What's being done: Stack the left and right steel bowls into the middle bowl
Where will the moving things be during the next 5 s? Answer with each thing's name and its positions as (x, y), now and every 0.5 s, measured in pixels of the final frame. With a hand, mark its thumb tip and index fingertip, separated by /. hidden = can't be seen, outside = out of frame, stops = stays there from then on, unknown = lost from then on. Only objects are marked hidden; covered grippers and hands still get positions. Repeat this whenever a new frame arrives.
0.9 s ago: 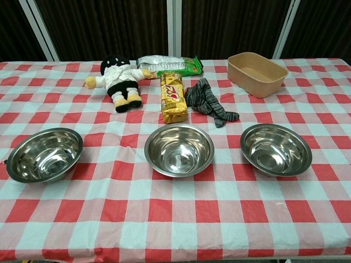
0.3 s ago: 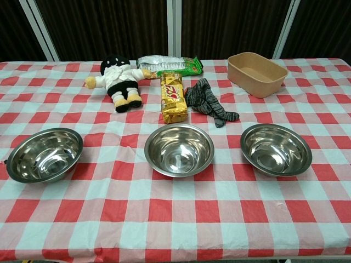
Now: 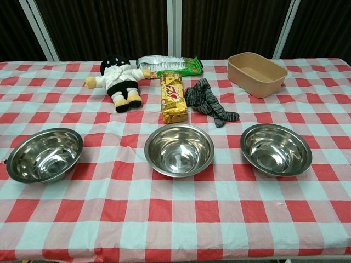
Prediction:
steel bowl: (45, 156) (45, 156) (45, 156) (45, 156) (45, 156) (45, 156) (44, 156) (44, 156) (43, 155) (39, 153) (27, 147)
left robot hand: outside outside outside (0, 195)/(11, 168) (0, 194)/(28, 168) (0, 193)/(33, 165) (0, 192)/(33, 164) (14, 190)/(36, 165) (23, 184)/(33, 168) (28, 179)/(25, 171) (27, 175)/(18, 170)
right robot hand: outside outside (350, 176)/(328, 146) (335, 177)/(313, 149) (326, 176)/(304, 148) (313, 175)/(295, 151) (300, 177)/(284, 155) (299, 170)/(285, 149) (301, 165)/(288, 144) (303, 165)/(291, 145) (303, 168)/(291, 148)

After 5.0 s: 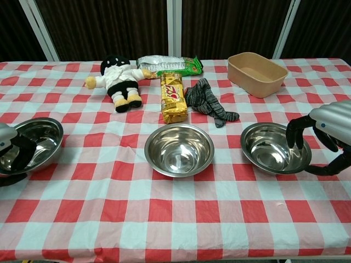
steel bowl: (26, 146) (15, 135) (1, 111) (0, 91) (0, 90) (0, 90) hidden hidden hidden (62, 118) (125, 115)
steel bowl: (276, 148) (276, 148) (276, 148) (273, 145) (279, 135) (279, 113) (216, 117) (181, 144) (178, 151) stops
left robot hand: (27, 175)/(18, 170) (22, 165)/(10, 162) (4, 144)/(0, 138) outside outside outside outside outside outside (61, 155)/(46, 151) (121, 151)/(109, 146)
right robot hand: (303, 168)/(291, 148) (304, 176)/(288, 155) (295, 178)/(279, 159) (282, 171)/(277, 165) (282, 164)/(282, 158) (281, 143)/(285, 138) (223, 150)/(224, 144) (205, 168)/(196, 155) (243, 130)/(224, 102) (319, 80)/(316, 34) outside

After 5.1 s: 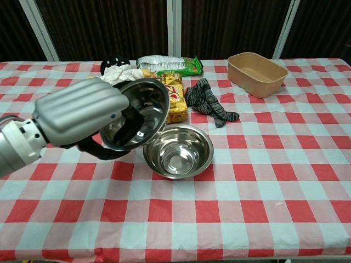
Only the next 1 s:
steel bowl: (135, 115) (173, 124) (177, 148)
left robot hand: (131, 150)/(119, 145) (167, 160)/(158, 155) (165, 176)/(167, 162)

